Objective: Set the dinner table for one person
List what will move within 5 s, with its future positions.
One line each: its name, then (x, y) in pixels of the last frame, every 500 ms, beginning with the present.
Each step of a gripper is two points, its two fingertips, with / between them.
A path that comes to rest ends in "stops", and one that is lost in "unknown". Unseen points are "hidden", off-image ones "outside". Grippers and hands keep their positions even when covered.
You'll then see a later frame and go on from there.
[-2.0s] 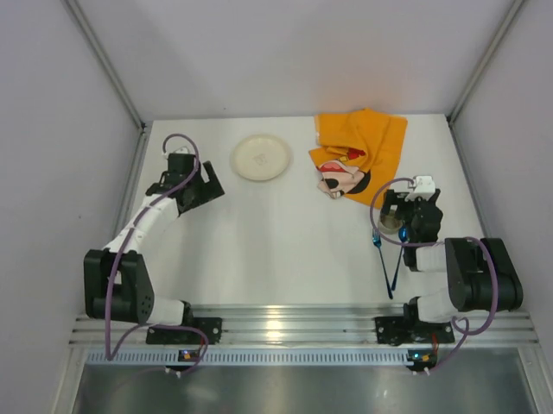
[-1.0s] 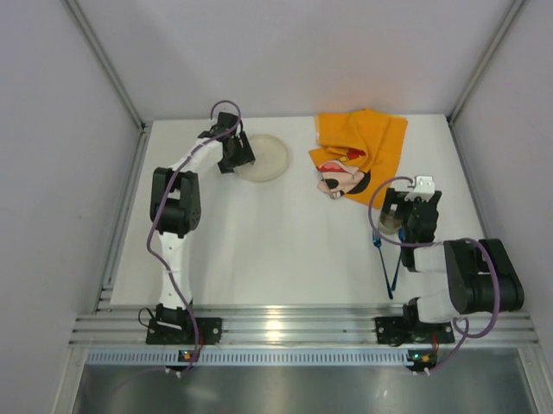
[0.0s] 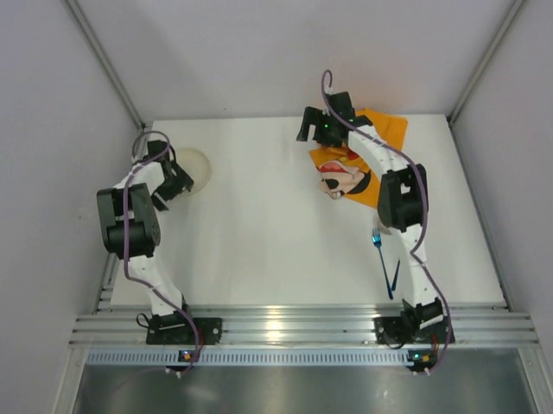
cream round plate: (184, 172) (184, 188) stops
orange Mickey Mouse placemat: (359, 155) (359, 155) (359, 155) (359, 155) (358, 158) (339, 184) (335, 191) (335, 191) (337, 192) (324, 193) (294, 198)
blue metal fork: (383, 262) (383, 262) (383, 262) (383, 262) (383, 262) (383, 265) (388, 274) stops
robot's left gripper: (168, 207)/(188, 190) (162, 209)/(186, 191) (158, 213)/(183, 195) (158, 217)/(182, 198) (157, 222)/(182, 203) (172, 228)/(197, 211) (263, 217)/(289, 214) (287, 201)/(308, 199) (297, 204)/(297, 204) (260, 215)/(260, 215) (204, 246)/(213, 242)
robot's right gripper: (298, 139)/(321, 144) (301, 156)/(317, 159) (305, 170)/(309, 170) (310, 153)/(337, 153) (331, 174)/(334, 174) (323, 202)/(327, 202) (336, 189)/(367, 188) (369, 177)/(397, 187) (364, 183)/(374, 188) (368, 188)/(368, 188) (373, 189)/(373, 189)

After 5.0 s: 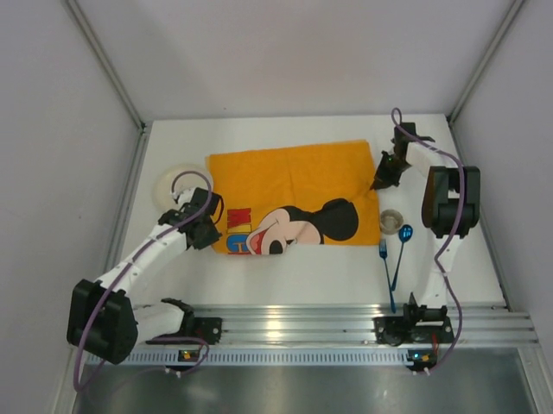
cream round plate: (184, 189) (184, 189) (184, 189) (184, 189) (184, 189) (184, 188) (184, 173) (240, 171) (287, 195) (294, 208) (293, 209)
orange Mickey Mouse placemat: (294, 198) (292, 201) (292, 201) (292, 201) (292, 203) (293, 212) stops
blue metal fork: (388, 274) (388, 274) (388, 274) (389, 275) (389, 275) (389, 275) (395, 276) (400, 276) stops
blue metal spoon: (400, 255) (400, 255) (400, 255) (400, 255) (400, 255) (404, 256) (409, 258) stops
robot's left gripper: (208, 242)/(212, 240) (186, 229)/(212, 215) (164, 232)/(184, 212) (159, 228)/(179, 208) (152, 224)/(171, 205) (154, 218)/(171, 201) (160, 188)/(160, 188) (196, 159)/(196, 159) (268, 200)/(268, 200) (234, 205)/(260, 198) (202, 229)/(226, 217)
robot's right gripper: (373, 189)/(373, 189) (354, 186)/(380, 195) (335, 212)/(363, 216) (360, 244)/(374, 245) (372, 247)/(372, 247) (374, 263)/(374, 263) (357, 251)/(388, 257) (373, 209)/(405, 218) (402, 219)/(431, 235) (406, 213)/(426, 224) (408, 224)/(415, 228)

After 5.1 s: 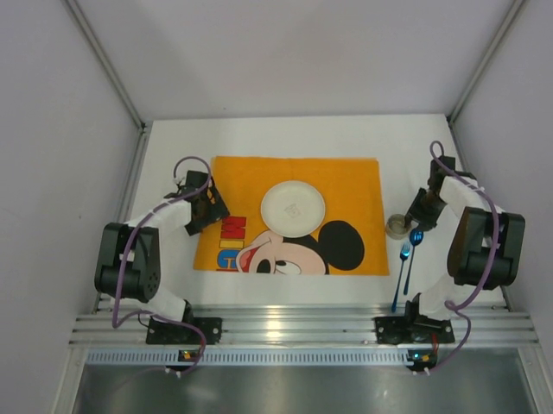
small beige cup: (397, 227) (396, 221) (350, 170) (343, 175) (341, 181) stops
blue metal fork: (400, 276) (400, 276) (400, 276) (400, 276) (400, 276) (400, 276) (400, 276) (402, 276) (393, 257) (300, 224) (245, 226)
blue metal spoon: (411, 260) (411, 260) (411, 260) (411, 260) (411, 260) (411, 260) (411, 260) (411, 260) (423, 265) stops
robot's left gripper: (201, 230)/(224, 217) (197, 240)/(220, 225) (188, 214)/(213, 197) (178, 220)/(206, 203) (183, 240)/(211, 225) (188, 240)/(215, 225) (187, 239)/(214, 223) (188, 243)/(214, 227) (189, 241)/(216, 226) (185, 221)/(213, 207) (169, 236)/(197, 219)
robot's right gripper: (407, 227)/(414, 231) (406, 226)/(406, 226) (361, 174)/(362, 174) (342, 176)/(364, 182) (397, 222)/(417, 235) (392, 260)/(400, 266) (403, 258)/(411, 264) (403, 263)/(406, 266) (403, 258)/(404, 258) (320, 192)/(321, 192) (229, 211)/(229, 211)

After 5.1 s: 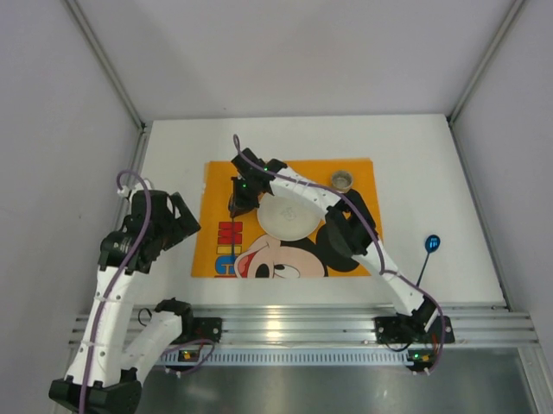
blue metal spoon: (424, 266) (424, 266) (424, 266) (424, 266) (421, 262) (395, 241) (353, 210) (333, 231) stops
robot's left gripper: (165, 240)/(194, 223) (163, 240)/(194, 224) (173, 239)/(203, 226) (176, 238)/(205, 225) (173, 238)/(203, 225) (174, 240)/(203, 227) (173, 229)/(202, 215) (162, 230)/(193, 215) (156, 233)/(188, 217) (158, 208)/(190, 194) (174, 216)/(203, 212)
robot's right gripper: (232, 216)/(232, 216) (239, 207)/(253, 208) (404, 222)/(419, 233) (421, 253)/(435, 265) (421, 256)/(427, 261) (422, 246)/(422, 247) (354, 197)/(355, 197) (333, 220)/(333, 220) (328, 222)/(335, 223) (316, 195)/(347, 195) (354, 209)/(386, 211)

